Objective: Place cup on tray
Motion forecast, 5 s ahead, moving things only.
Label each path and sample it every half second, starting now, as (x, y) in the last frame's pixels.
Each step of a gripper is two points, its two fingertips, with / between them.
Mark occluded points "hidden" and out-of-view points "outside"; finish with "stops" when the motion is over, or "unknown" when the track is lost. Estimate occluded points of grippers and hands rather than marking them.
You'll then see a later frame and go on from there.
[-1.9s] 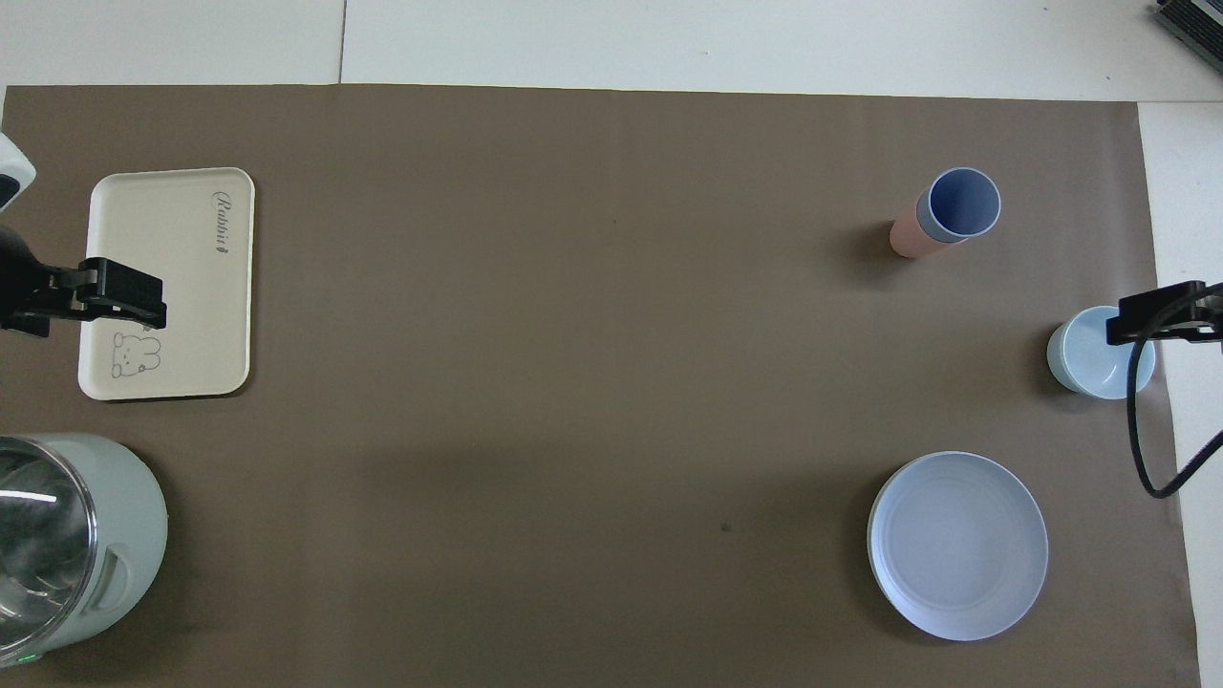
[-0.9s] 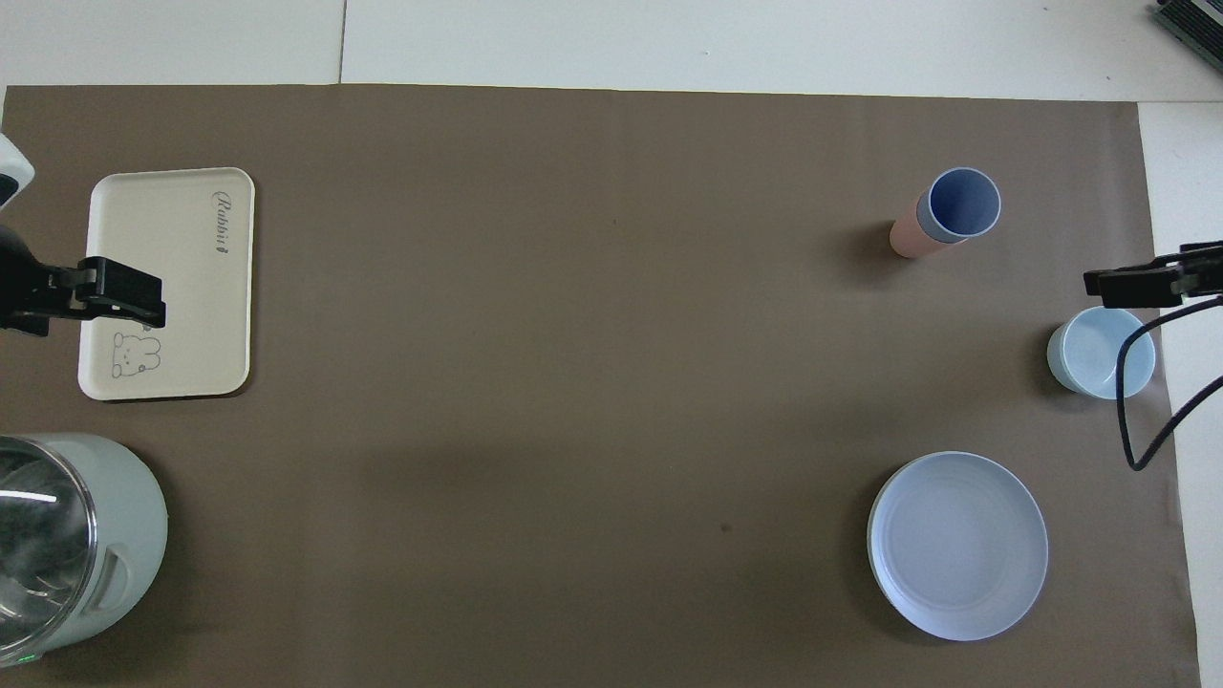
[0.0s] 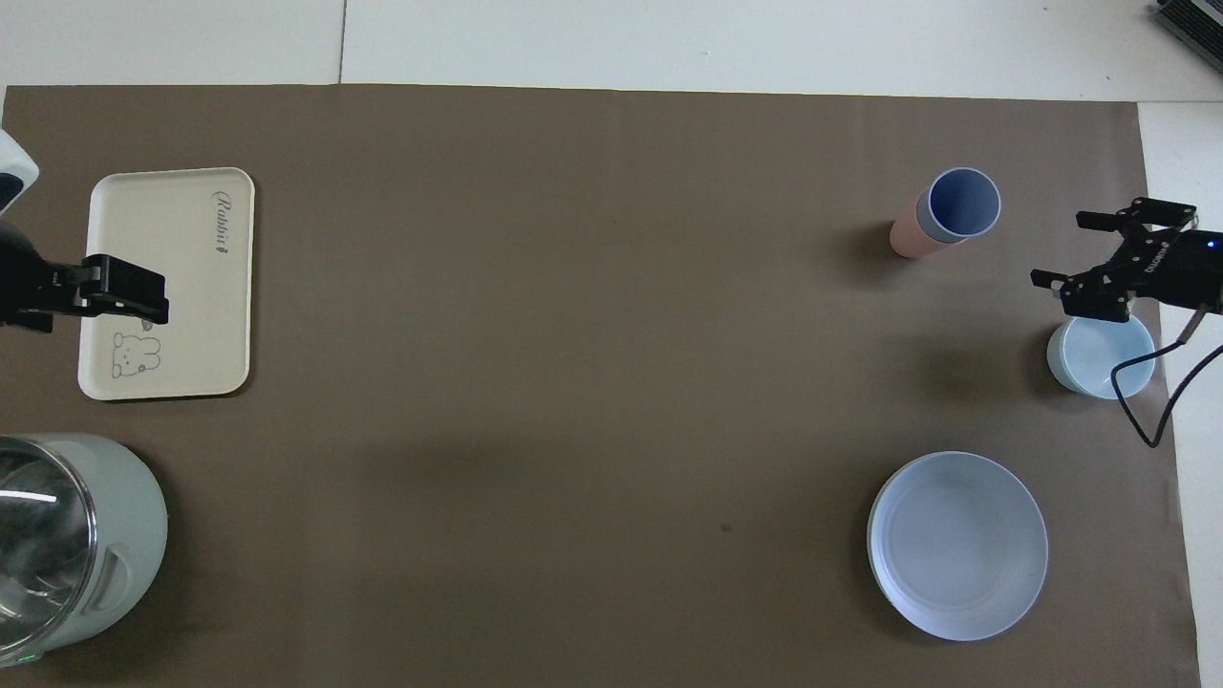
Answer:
blue cup: (954, 208) (954, 208) (954, 208) (954, 208) (954, 208) (954, 208) (954, 208) (957, 201) (948, 170) (920, 165) (787, 213)
pink cup: (934, 224) (934, 224) (934, 224) (934, 224) (934, 224) (933, 224) (933, 224) (934, 218) (933, 195) (920, 193) (808, 232)
robot's left gripper: (157, 311)/(46, 320) (160, 314)/(50, 324) (164, 298)/(56, 306) (178, 297)/(69, 304) (194, 299)/(86, 304) (192, 300)/(84, 305) (196, 298)/(89, 302) (208, 291)/(101, 294) (260, 264)/(167, 280) (464, 236)/(390, 268) (686, 244)/(623, 272)
robot's right gripper: (1076, 218)/(1033, 273) (1012, 229)/(976, 279) (984, 222)/(949, 271) (965, 217)/(928, 266) (970, 202)/(931, 249) (958, 194)/(917, 241) (951, 190)/(910, 235) (946, 187)/(910, 227) (940, 159)/(902, 203) (932, 152)/(891, 209) (816, 202)/(779, 265)

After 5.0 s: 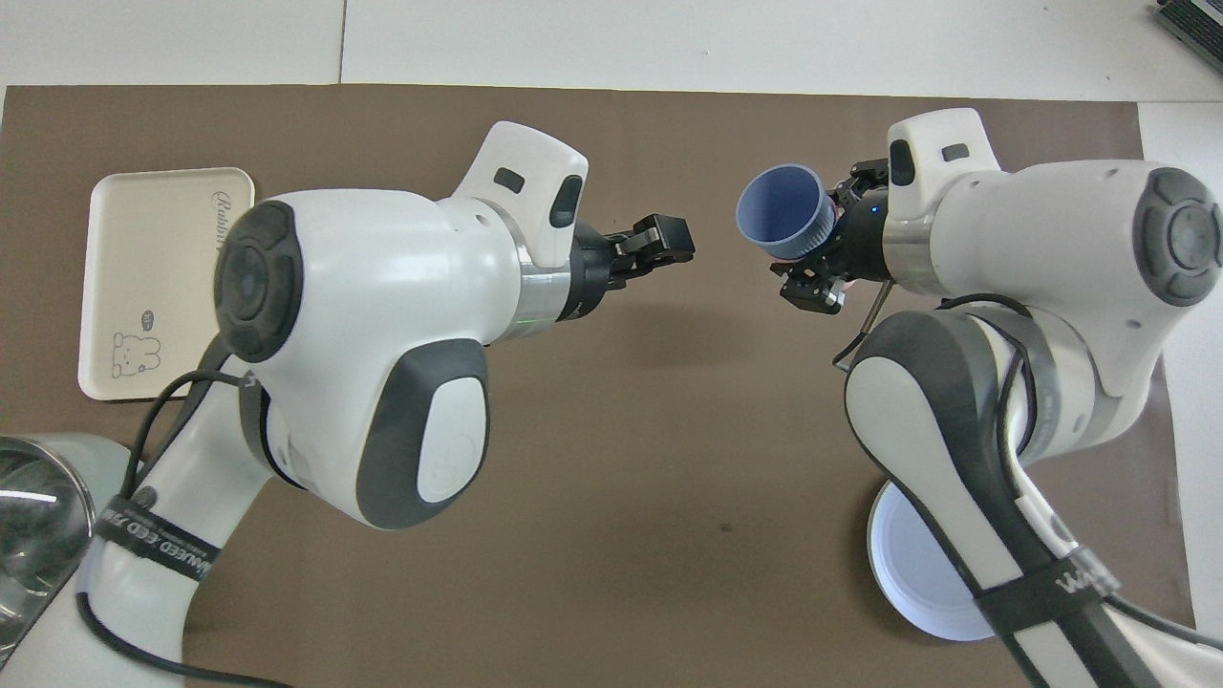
blue cup: (787, 212) (787, 233) (782, 239) (782, 239) (769, 224) (619, 154) (318, 131) (153, 205) (116, 257) (122, 266) (128, 267)
pink cup: (808, 231) (810, 248) (805, 252) (804, 252) (804, 252) (803, 252) (867, 222) (932, 203) (958, 205) (948, 223) (938, 241)
robot's left gripper: (680, 244)/(616, 273) (749, 248)/(698, 269) (768, 254)/(730, 271) (756, 254)/(746, 259) (731, 231)/(726, 234) (573, 157)/(568, 161) (251, 128)/(247, 131) (72, 203)/(68, 205) (68, 264)/(63, 265) (80, 266)/(75, 267) (90, 254)/(53, 260)
robot's right gripper: (819, 199)/(781, 263) (816, 217)/(785, 283) (814, 220)/(784, 287) (815, 222)/(785, 290) (812, 222)/(783, 290) (816, 221)/(785, 289) (886, 193)/(845, 254) (959, 167)/(915, 218) (977, 176)/(933, 219) (959, 197)/(916, 238) (952, 216)/(911, 255)

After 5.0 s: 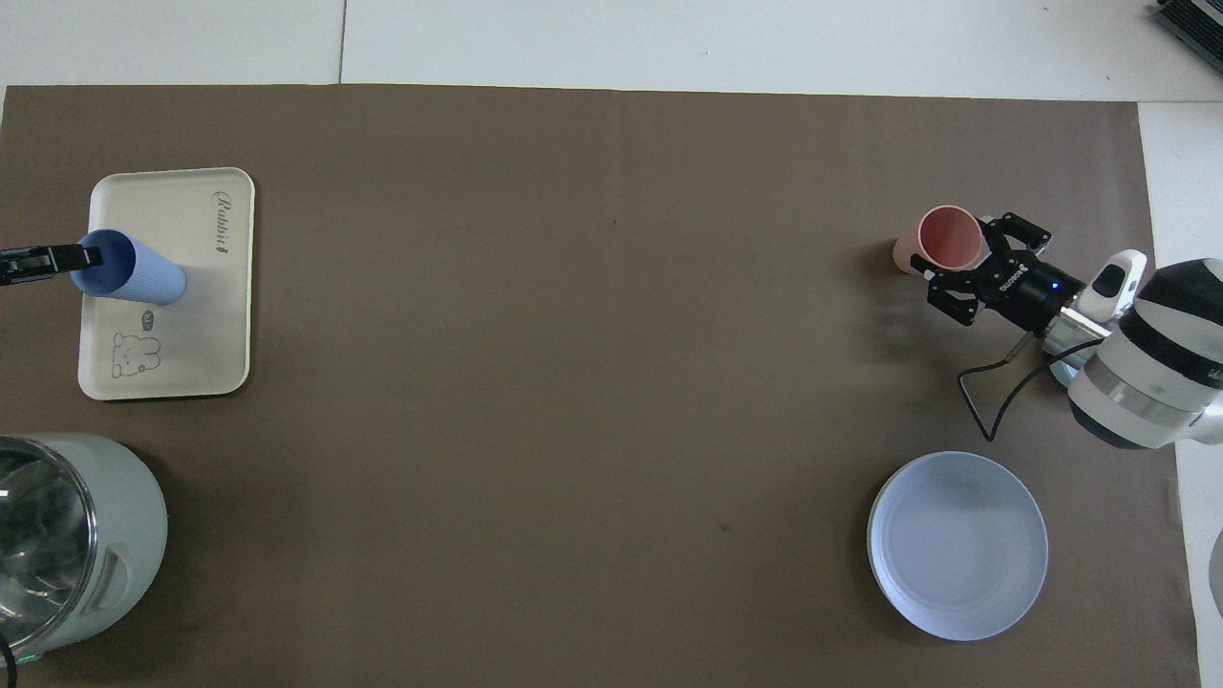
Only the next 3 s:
robot's left gripper: (89, 254)/(54, 260) (56, 271)/outside (96, 309)/(11, 304) (88, 323)/outside (123, 309)/(24, 312) stops
robot's right gripper: (953, 216)/(911, 255) (958, 212)/(910, 259) (997, 191)/(942, 239) (1033, 190)/(977, 245) (1073, 203)/(1009, 263) (1115, 269)/(1022, 300) outside/(1126, 343)

